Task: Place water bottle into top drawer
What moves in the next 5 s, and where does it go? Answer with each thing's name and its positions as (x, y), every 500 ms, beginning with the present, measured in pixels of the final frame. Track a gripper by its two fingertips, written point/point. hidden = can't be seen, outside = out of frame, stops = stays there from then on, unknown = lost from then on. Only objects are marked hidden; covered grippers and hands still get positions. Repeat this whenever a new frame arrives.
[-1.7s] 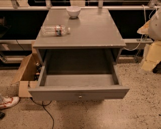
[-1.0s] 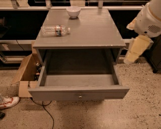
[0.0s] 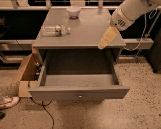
robot gripper: (100, 48)/(100, 43) (96, 47)/(97, 42) (90, 42)/(90, 39) (83, 38)/(82, 34) (76, 35)/(75, 31) (69, 34)/(67, 30) (64, 34)/(63, 30) (60, 35)/(59, 30) (57, 36)/(56, 31) (55, 35)/(54, 29) (52, 33)/(52, 28)

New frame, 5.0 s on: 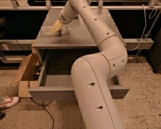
clear plastic water bottle: (55, 31) (55, 31) (56, 30) (58, 30) (60, 29) (67, 32) (68, 37) (68, 40) (71, 46) (73, 53) (75, 61)
robot gripper: (52, 33)/(52, 28) (50, 34)/(51, 27) (53, 34)/(53, 27) (57, 33)/(58, 27) (61, 33)/(62, 27) (68, 37)/(70, 30) (68, 41)/(70, 34) (69, 45)/(71, 37) (72, 50)/(74, 43) (75, 57)/(77, 50) (77, 66)/(78, 58)

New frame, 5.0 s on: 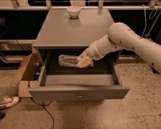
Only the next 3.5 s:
clear plastic water bottle: (75, 61) (77, 63) (79, 65) (81, 67) (82, 66) (82, 69) (79, 72) (76, 73)
robot gripper: (77, 66)/(78, 58) (79, 68)/(80, 61) (80, 70)/(82, 63) (81, 71)/(83, 65) (82, 71)/(84, 64) (81, 71)/(85, 64) (83, 74)/(86, 67) (84, 76)/(88, 70)

